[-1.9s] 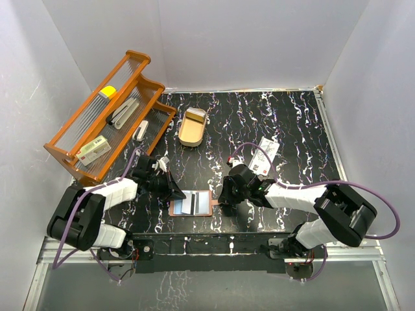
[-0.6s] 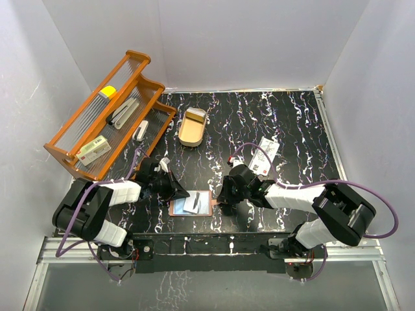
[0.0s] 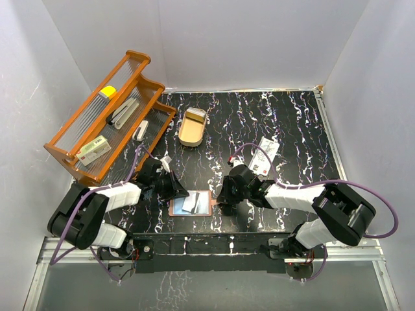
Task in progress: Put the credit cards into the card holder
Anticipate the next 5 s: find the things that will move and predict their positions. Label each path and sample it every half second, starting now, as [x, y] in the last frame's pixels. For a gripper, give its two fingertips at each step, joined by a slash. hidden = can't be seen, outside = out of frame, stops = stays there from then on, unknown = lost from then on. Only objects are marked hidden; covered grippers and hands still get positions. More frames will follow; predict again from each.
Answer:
brown card holder with clear sleeves: [191, 203] [189, 203] [188, 204] [188, 204] [189, 208] [191, 210] [196, 209] [197, 209] [198, 209] [201, 210] [204, 210]
white credit card with black stripe: [191, 202] [189, 202] [189, 203] [188, 205] [188, 208] [187, 211] [190, 210] [190, 210] [191, 210] [193, 209] [194, 209]
robot's left gripper: [188, 194]/[188, 194] [186, 193]/[186, 193] [186, 194]/[186, 194] [184, 194]/[184, 194] [187, 200]/[188, 200] [186, 202]/[186, 202] [184, 197]/[185, 197] [175, 200]/[183, 196] [176, 211]/[185, 207] [181, 212]/[187, 209] [182, 212]/[189, 208]
robot's right gripper: [217, 200]/[219, 200] [216, 202]/[217, 202] [216, 203]/[217, 204] [215, 203]/[216, 203] [216, 204]/[218, 205] [218, 203]/[219, 204] [218, 195]/[226, 197] [208, 194]/[218, 195] [198, 204]/[207, 204] stops

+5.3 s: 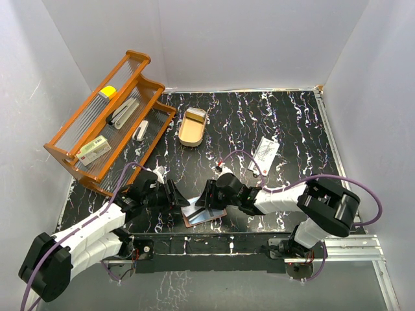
white credit card with black stripe: [193, 209] [194, 209] [194, 208] [197, 209] [199, 210] [198, 208] [194, 201] [194, 187] [193, 178] [192, 188] [194, 205]
robot's left gripper: [181, 208]/[189, 204] [184, 207]/[188, 205] [187, 203]/[187, 202] [192, 199]/[192, 199] [194, 204]/[195, 204] [188, 196]/[196, 196] [174, 175]/[183, 172] [184, 179]/[188, 176] [189, 176]/[189, 176] [186, 186]/[186, 185] [189, 203]/[189, 203]
robot's right gripper: [196, 204]/[204, 205] [196, 204]/[203, 205] [196, 201]/[204, 198] [199, 209]/[205, 198] [199, 211]/[203, 197] [197, 209]/[198, 208] [197, 195]/[197, 195] [198, 176]/[198, 176] [198, 176]/[199, 176] [213, 187]/[221, 187] [218, 197]/[229, 195]

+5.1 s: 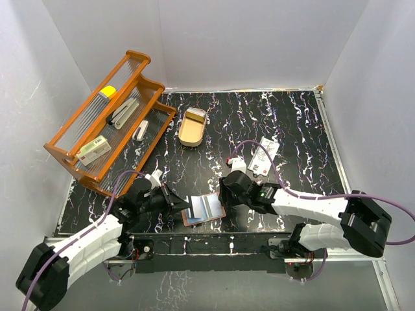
white credit card with black stripe: [195, 207] [196, 209] [198, 211] [199, 212] [199, 211] [199, 209] [201, 208] [201, 208] stops
robot's left gripper: [190, 205]/[190, 205] [192, 209]/[192, 208] [193, 209]/[193, 209] [193, 210]/[194, 210] [194, 210]/[194, 210] [194, 208]/[194, 208] [195, 207]/[196, 207] [197, 208]/[197, 207] stops
robot's right gripper: [220, 198]/[229, 196] [224, 197]/[226, 197] [227, 198]/[228, 198] [227, 199]/[229, 199] [226, 199]/[228, 199] [226, 199]/[228, 199] [226, 200]/[228, 200] [226, 201]/[227, 201] [225, 198]/[234, 197] [229, 202]/[234, 201] [227, 202]/[229, 202]

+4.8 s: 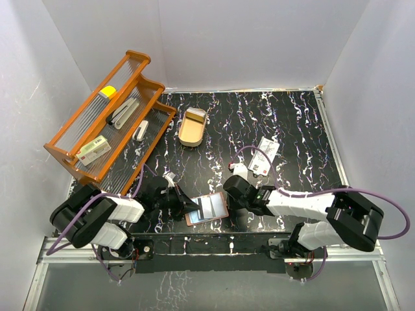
brown card holder with clear sleeves: [206, 209] [205, 209] [201, 208] [200, 207] [198, 206] [198, 205] [199, 205] [203, 202] stops
white credit card with black stripe: [204, 208] [204, 208] [201, 207] [204, 207] [206, 207] [206, 206] [209, 205] [213, 203] stops
robot's left gripper: [199, 207]/[200, 207] [199, 206]/[199, 206] [194, 205]/[195, 204] [197, 205]/[197, 204] [200, 203]/[205, 200] [196, 203]/[204, 198] [202, 202]/[210, 198] [205, 199]/[215, 196] [196, 191]/[212, 187] [172, 182]/[192, 177] [155, 180]/[177, 182]
robot's right gripper: [227, 202]/[230, 201] [227, 204]/[229, 204] [226, 206]/[227, 206] [224, 205]/[225, 206] [223, 205]/[224, 206] [223, 206]/[224, 206] [223, 206]/[224, 206] [226, 202]/[227, 203] [223, 190]/[231, 191] [207, 153]/[219, 150] [193, 128]/[207, 120]

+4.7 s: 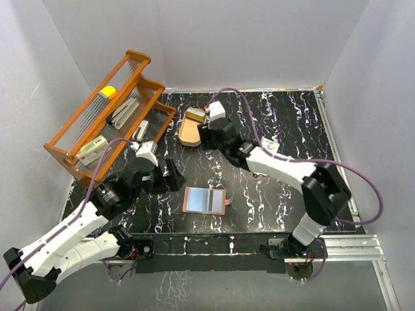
tan oval tray: [193, 127] [193, 127] [193, 127] [193, 127] [193, 127] [193, 127] [193, 127] [193, 127] [193, 128] [201, 134] [210, 144]
stack of credit cards: [195, 115] hidden hidden hidden [194, 121] [192, 129] [192, 129] [192, 129] [192, 129] [201, 135] [209, 144]
robot's left gripper: [163, 181]/[185, 178] [152, 180]/[174, 183] [149, 180]/[171, 182] [148, 179]/[169, 181] [148, 179]/[169, 181] [148, 179]/[169, 181] [148, 179]/[170, 181] [147, 180]/[169, 181] [148, 181]/[170, 181] [156, 183]/[173, 182] [185, 184]/[195, 183]
robot's right gripper: [202, 138]/[215, 133] [191, 124]/[204, 115] [195, 120]/[206, 109] [200, 116]/[206, 110] [201, 111]/[203, 109] [198, 116]/[203, 110] [196, 124]/[205, 117] [201, 125]/[208, 123] [204, 133]/[209, 132] [213, 139]/[216, 139] [224, 157]/[227, 157]

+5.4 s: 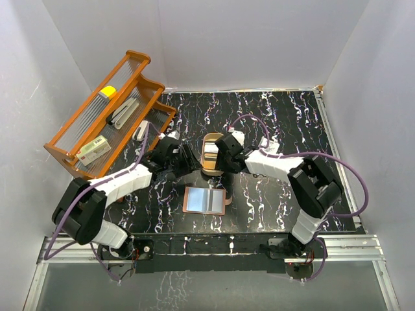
tan oval tray: [213, 154] [215, 156] [225, 165] [222, 163] [221, 163] [222, 163] [220, 165] [219, 168] [220, 169] stops
stack of credit cards: [213, 155] [214, 157] [224, 165] [220, 163] [220, 163] [220, 164] [217, 167] [215, 171] [217, 173] stops
robot's left gripper: [192, 171]/[201, 166] [197, 174]/[206, 170] [203, 166]/[204, 165] [198, 163]/[201, 162] [193, 162]/[198, 160] [194, 168]/[196, 167] [196, 169]/[198, 168] [195, 170]/[198, 169] [196, 174]/[198, 173] [202, 177]/[203, 176] [200, 176]/[203, 174]
robot's right gripper: [218, 167]/[227, 169] [222, 157]/[240, 157] [220, 153]/[239, 150] [213, 150]/[234, 146] [216, 157]/[236, 152] [211, 157]/[231, 154] [205, 156]/[221, 156] [207, 160]/[223, 159] [207, 162]/[224, 159] [206, 163]/[222, 161] [209, 165]/[225, 162]

